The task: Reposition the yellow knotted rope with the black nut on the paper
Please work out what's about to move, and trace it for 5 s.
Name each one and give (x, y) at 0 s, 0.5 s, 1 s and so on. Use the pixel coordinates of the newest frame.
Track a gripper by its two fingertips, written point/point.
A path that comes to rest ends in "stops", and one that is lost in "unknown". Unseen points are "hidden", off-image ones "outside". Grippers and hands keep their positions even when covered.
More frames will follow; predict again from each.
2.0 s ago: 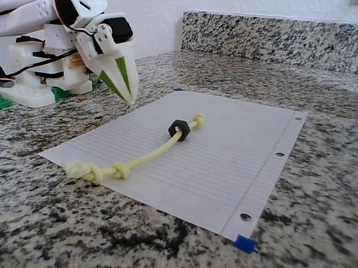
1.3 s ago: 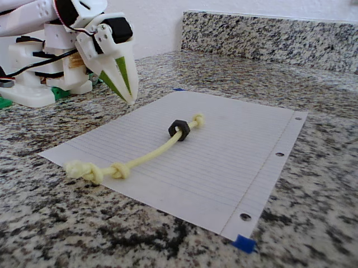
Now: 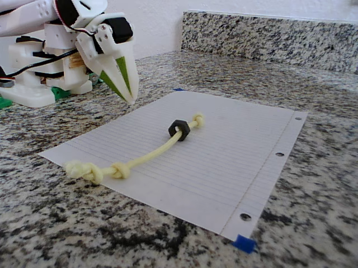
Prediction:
yellow knotted rope: (139, 156) (139, 156) (139, 156) (139, 156) (139, 156) (139, 156) (139, 157) (139, 157) (162, 111) (186, 65) (201, 35)
black hex nut: (179, 130) (179, 130) (179, 130) (179, 130) (179, 130) (179, 130) (179, 130) (179, 130) (190, 89) (202, 48) (206, 26)
white and green gripper: (130, 104)/(134, 103) (143, 88)/(147, 87) (156, 71)/(160, 70) (164, 87)/(176, 87) (172, 102)/(192, 103) (179, 115)/(205, 117) (182, 119)/(204, 121) (185, 123)/(202, 125) outside outside outside

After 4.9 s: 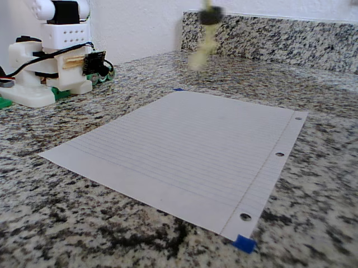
yellow knotted rope: (205, 28) (183, 63) (160, 99) (149, 118) (157, 113) (158, 113) (157, 116) stops
black hex nut: (211, 16) (187, 68) (162, 120) (149, 146) (152, 134) (153, 129) (153, 129) (153, 129) (153, 128) stops
white and green gripper: outside outside outside (160, 66)/(175, 59) (172, 66)/(187, 56) (166, 77)/(182, 68) (147, 96)/(165, 89) (128, 114)/(148, 110) (124, 119)/(140, 119) (120, 124)/(131, 128) (116, 130)/(123, 137)

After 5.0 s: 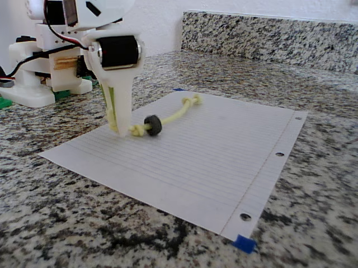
yellow knotted rope: (156, 118) (129, 111) (102, 103) (86, 99) (113, 102) (140, 106) (159, 111) (168, 116) (173, 118) stops
black hex nut: (153, 126) (126, 133) (99, 141) (81, 146) (102, 142) (122, 137) (139, 132) (148, 127) (153, 125) stops
white and green gripper: (116, 130)/(123, 137) outside outside outside outside outside (189, 65)/(193, 57) (193, 65)/(202, 53) (192, 75)/(203, 62) (182, 99)/(190, 92) (172, 124)/(178, 121)

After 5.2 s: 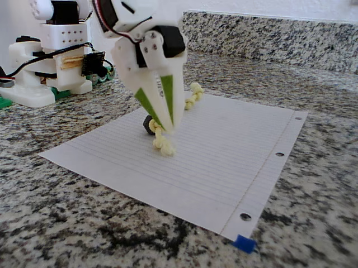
white and green gripper: (168, 133)/(173, 132) (159, 137)/(165, 136) (177, 102)/(182, 101) (175, 85)/(180, 83) (147, 95)/(152, 93) (130, 102)/(134, 101) (127, 106)/(131, 104) stops

